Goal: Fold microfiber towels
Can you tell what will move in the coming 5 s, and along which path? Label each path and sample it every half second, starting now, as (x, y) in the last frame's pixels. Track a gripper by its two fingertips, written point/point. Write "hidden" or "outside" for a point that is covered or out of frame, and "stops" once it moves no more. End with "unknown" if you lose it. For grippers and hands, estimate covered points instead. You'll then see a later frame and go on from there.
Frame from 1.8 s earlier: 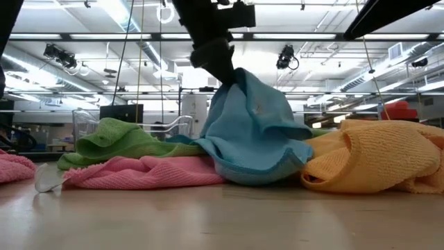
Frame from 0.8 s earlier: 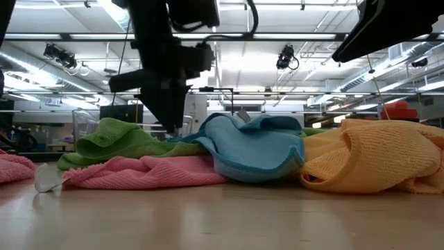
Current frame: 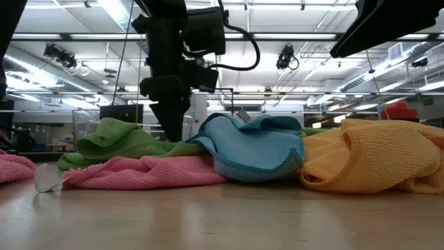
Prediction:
blue microfiber towel: (248, 147) (248, 147) (248, 147) (248, 147) (234, 141) (204, 138) (170, 146) (151, 145) stops
robot's left gripper: (178, 145)/(177, 145) (173, 137)/(172, 137) (175, 147)/(175, 148) (180, 143)/(180, 143) (153, 95)/(153, 95) (57, 36)/(57, 36) (24, 81)/(21, 80) (62, 96)/(34, 91) (74, 67)/(12, 78) (69, 71)/(3, 87) (63, 96)/outside
robot's right gripper: (340, 55)/(333, 55) (340, 55)/(333, 55) (340, 55)/(333, 55) (340, 55)/(333, 55) (340, 55)/(333, 55) (347, 54)/(338, 56) (357, 59)/(344, 64) (366, 78)/(351, 80) (365, 80)/(348, 79) (333, 96)/(324, 95) (343, 64)/(329, 70)

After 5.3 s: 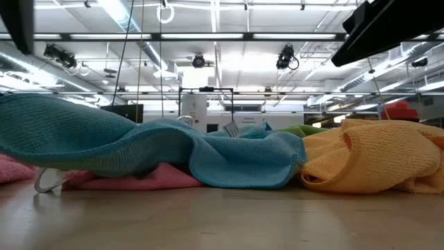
blue microfiber towel: (148, 143) (148, 143) (152, 149) (157, 140) (156, 140) (155, 139) (155, 139) (165, 125) (173, 114) (169, 117) (169, 117)
robot's left gripper: (23, 54)/outside (29, 102)/outside (15, 129)/outside outside outside outside outside outside outside outside outside
robot's right gripper: (351, 55)/(335, 63) (339, 47)/(325, 56) (340, 46)/(326, 55) (357, 56)/(330, 66) (307, 145)/(285, 138) (303, 182)/(285, 171) (300, 186)/(292, 181) (302, 86)/(297, 87) (329, 59)/(317, 63) (320, 170)/(298, 158) (317, 188)/(307, 181)

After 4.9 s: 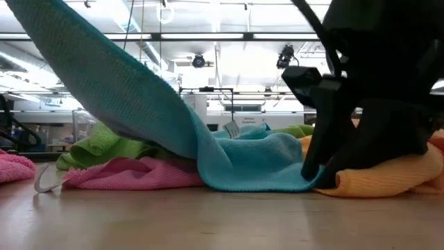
blue microfiber towel: (169, 117) (177, 110) (197, 92) (201, 95) (206, 98) (199, 99) (196, 98) (196, 97) (204, 98) stops
robot's right gripper: (319, 187)/(304, 177) (311, 154)/(304, 151) outside outside (386, 80)/(336, 84) (326, 151)/(287, 121) (334, 166)/(319, 152) (340, 115)/(332, 111) (361, 47)/(357, 47) outside outside

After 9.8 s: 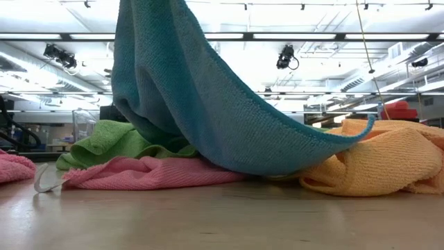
blue microfiber towel: (199, 99) (199, 99) (199, 99) (199, 99) (199, 99) (198, 99) (197, 98) (193, 103) (189, 111) stops
robot's right gripper: outside outside (388, 122)/(350, 106) (360, 156)/(328, 137) (339, 149)/(314, 131) (341, 150)/(316, 133) (335, 146)/(324, 139) (333, 114)/(324, 109) (348, 130)/(336, 126) (360, 154)/(342, 146) (376, 204)/(322, 171)

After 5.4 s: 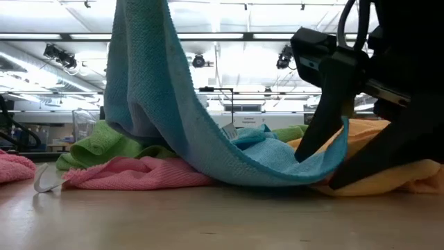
blue microfiber towel: (189, 112) (187, 110) (187, 112) (187, 112) (201, 103) (214, 93) (236, 81) (271, 67) (286, 62) (281, 81) (286, 103)
robot's left gripper: outside outside outside outside outside outside outside outside outside outside (244, 52)/(244, 52)
robot's right gripper: (330, 186)/(297, 159) (297, 160)/(276, 141) (305, 176)/(293, 166) (304, 174)/(299, 170) (304, 173)/(303, 172) (340, 112)/(340, 112) outside outside outside outside (369, 53)/(369, 53)

